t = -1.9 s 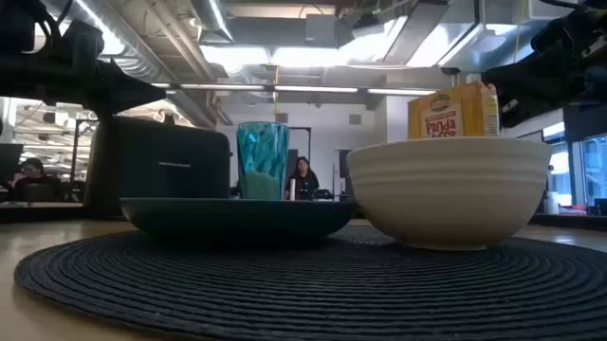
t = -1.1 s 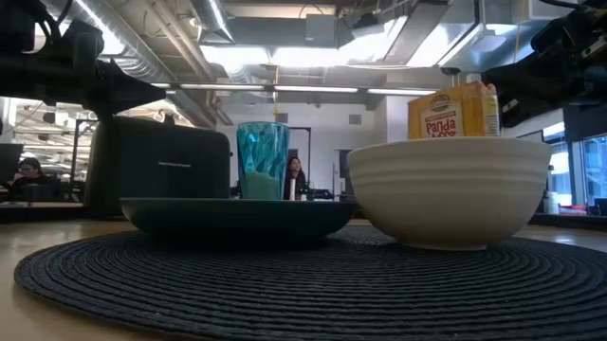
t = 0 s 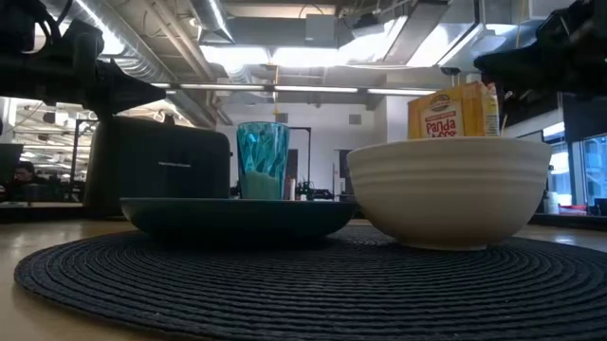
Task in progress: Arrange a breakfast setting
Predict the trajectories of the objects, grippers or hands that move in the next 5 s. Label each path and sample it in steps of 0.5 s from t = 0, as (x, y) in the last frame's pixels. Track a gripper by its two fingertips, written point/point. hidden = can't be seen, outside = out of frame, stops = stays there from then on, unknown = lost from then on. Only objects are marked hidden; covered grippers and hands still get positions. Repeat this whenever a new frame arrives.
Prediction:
yellow Panda Puffs cereal box: (453, 153) (453, 153) (453, 153) (453, 153) (453, 153) (453, 150) (433, 78) (396, 9) (351, 0) (333, 0) (322, 0)
robot's left gripper: (166, 95)/(166, 95) (166, 94)/(166, 94) (150, 20)/(150, 20) (173, 9)/(171, 0) (207, 18)/outside (228, 42)/(230, 21) (242, 47)/(247, 19) (276, 4)/outside outside outside outside
robot's right gripper: (472, 63)/(472, 63) (466, 67)/(466, 67) outside (444, 24)/(453, 26) (459, 81)/(487, 89) (470, 117)/(478, 119) (452, 45)/(452, 45) outside outside outside outside

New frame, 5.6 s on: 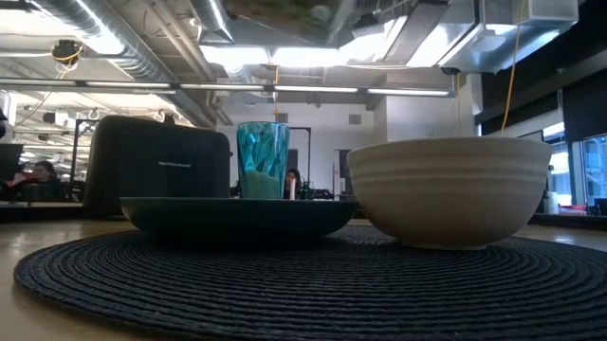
yellow Panda Puffs cereal box: (308, 0) (285, 18) (275, 34) (312, 41) (316, 46) (317, 47) (316, 47) (314, 46) (313, 46) (315, 49) (315, 52)
robot's left gripper: outside (196, 31)/(180, 22) (220, 64)/(202, 66) (248, 39)/(227, 48) (256, 33)/(236, 46) (266, 26)/(246, 40) (267, 26)/(247, 40) (265, 27)/(246, 42) (261, 25)/(242, 40) (259, 31)/(240, 44) (257, 38)/(237, 50)
robot's right gripper: outside outside/(440, 2) outside (486, 1)/(493, 14) outside/(495, 11) outside/(493, 10) outside/(493, 10) outside/(492, 10) stops

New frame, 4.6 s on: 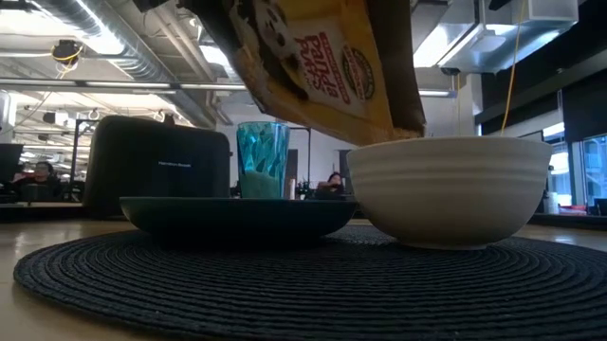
yellow Panda Puffs cereal box: (316, 49) (315, 52) (319, 51) (318, 49) (317, 46) (321, 45) (317, 42) (299, 33) (280, 23) (257, 11) (237, 0)
robot's left gripper: (259, 31)/(240, 45) (258, 38)/(239, 51) (264, 39)/(245, 51) (264, 30)/(245, 44) (267, 23)/(248, 38) (271, 25)/(253, 40) (264, 26)/(246, 40) (225, 42)/(205, 50) (198, 52)/(182, 55) (192, 31)/(187, 22) outside
robot's right gripper: outside/(489, 10) outside/(486, 11) outside/(486, 10) outside/(486, 10) outside/(485, 10) outside/(485, 10) outside/(485, 10) outside/(483, 10) outside outside outside

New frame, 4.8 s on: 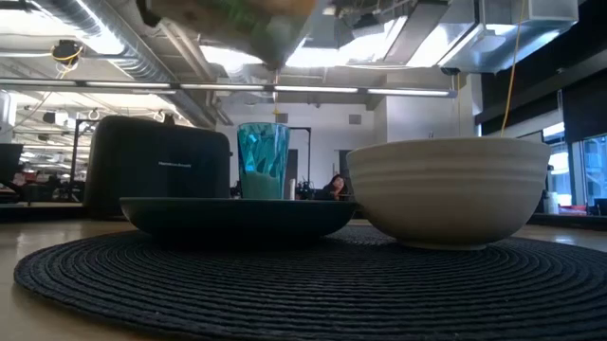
yellow Panda Puffs cereal box: (237, 0) hidden (299, 0) (303, 0) (318, 0) (347, 10) (414, 61) (468, 111) (471, 145) stops
robot's left gripper: outside outside outside outside outside (287, 22)/outside (276, 19)/outside (274, 25)/outside (271, 25)/outside (237, 12)/outside (229, 13)/outside
robot's right gripper: outside outside outside outside outside outside (454, 20)/(454, 20) (471, 88)/(471, 88) (474, 117)/(477, 117) (467, 108)/(486, 114) (469, 62)/(488, 70)

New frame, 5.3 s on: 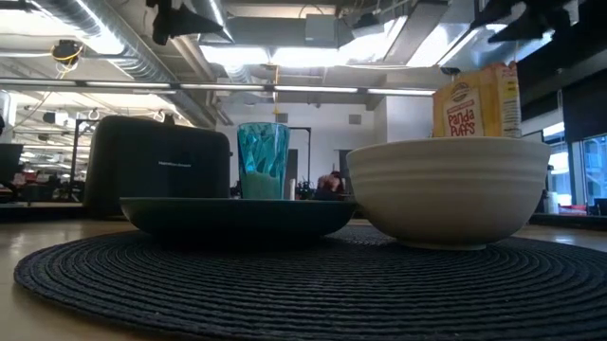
slice of toast: hidden hidden hidden hidden hidden hidden hidden hidden (182, 45) (239, 8) hidden
robot's left gripper: (223, 28)/outside (191, 20)/(208, 2) (166, 75)/(178, 73) (155, 109)/(164, 108) (147, 118)/(155, 118) (148, 116)/(155, 116) (146, 125)/(153, 126) (149, 121)/(150, 121) (184, 35)/(185, 35) outside (230, 89)/(230, 89)
robot's right gripper: (469, 26)/(487, 38) outside outside outside outside outside outside outside outside outside outside

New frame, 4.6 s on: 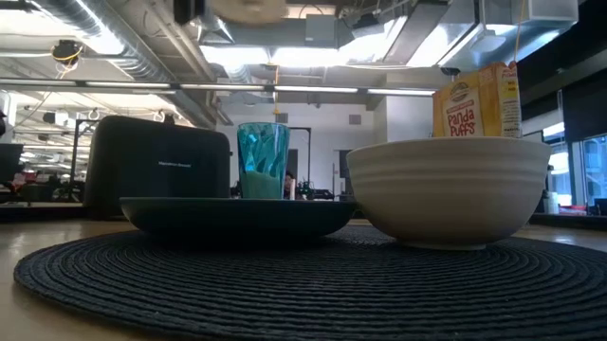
turquoise drinking glass: (263, 171) (263, 171) (263, 171) (263, 171) (263, 171) (263, 171) (263, 171) (263, 170) (277, 142) (277, 141) (265, 153)
robot's left gripper: (239, 0)/outside (228, 111)/(228, 110) (214, 169)/(218, 165) (205, 102)/(212, 92) (244, 33)/(244, 24) (275, 66)/(274, 60) (266, 108)/(268, 105) (267, 145)/(268, 144) (269, 130)/(269, 129) (254, 126)/(253, 126) (237, 134)/(237, 134)
robot's right gripper: outside outside outside outside (342, 51)/(357, 63) (354, 59)/(371, 72) (363, 65)/(381, 77) (365, 70)/(380, 80) (368, 72)/(383, 81) (363, 60)/(378, 71) (362, 59)/(378, 70)

